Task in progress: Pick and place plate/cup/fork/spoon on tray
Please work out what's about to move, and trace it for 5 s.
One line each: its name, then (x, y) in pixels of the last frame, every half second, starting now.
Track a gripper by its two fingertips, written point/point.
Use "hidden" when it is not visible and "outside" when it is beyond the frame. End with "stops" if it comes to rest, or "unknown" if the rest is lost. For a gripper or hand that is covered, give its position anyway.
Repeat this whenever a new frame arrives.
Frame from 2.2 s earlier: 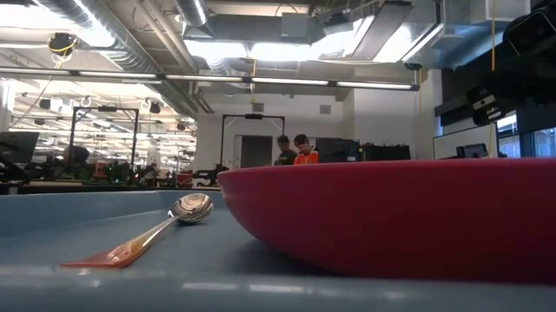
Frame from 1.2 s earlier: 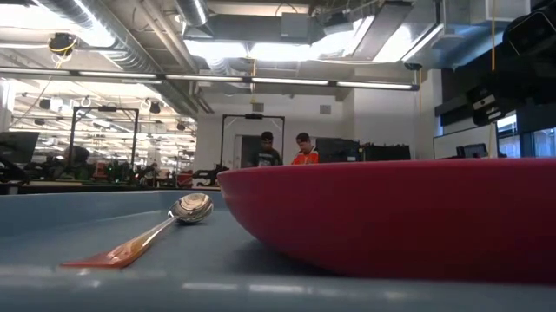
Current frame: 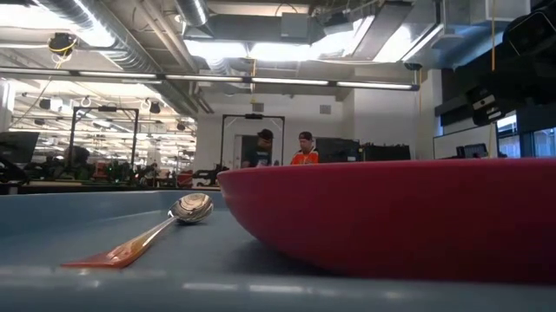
red faceted translucent cup: hidden hidden (57, 94) (166, 121) (213, 137) (212, 145) (214, 153) stops
robot's left gripper: outside outside (129, 53)/(129, 54) (216, 94)/(216, 94) (248, 107)/(248, 107) (251, 112)/(251, 112) (250, 122)/(254, 122) (254, 122)/(267, 122) (255, 98)/(269, 97) (288, 18)/(300, 16) outside

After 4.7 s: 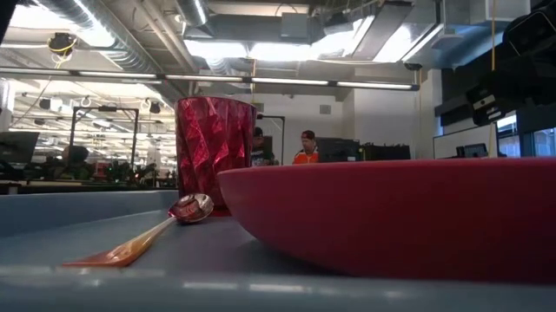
robot's left gripper: outside outside outside outside outside outside (184, 18)/(173, 15) (211, 67)/(203, 62) (200, 70)/(189, 64) (182, 70)/(172, 64) (143, 84)/(132, 77)
robot's right gripper: (498, 86)/(481, 95) (498, 86)/(481, 95) (498, 86)/(481, 95) (498, 86)/(481, 95) (499, 86)/(481, 95) (480, 88)/(465, 96) (472, 90)/(459, 97) (468, 90)/(456, 98) (455, 83)/(446, 91) (456, 84)/(447, 92) (457, 47)/(447, 57)

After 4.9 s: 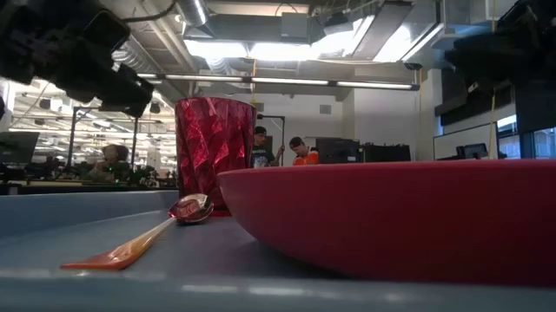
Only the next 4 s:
robot's left gripper: (151, 89)/(140, 83) (131, 82)/(120, 76) (121, 77)/(110, 71) (125, 70)/(115, 64) (127, 74)/(118, 67) stops
robot's right gripper: (456, 59)/(446, 69) (452, 52)/(444, 59) (448, 62)/(442, 69) (459, 57)/(449, 63) (462, 86)/(451, 90) (520, 69)/(498, 74) (515, 71)/(493, 77) stops

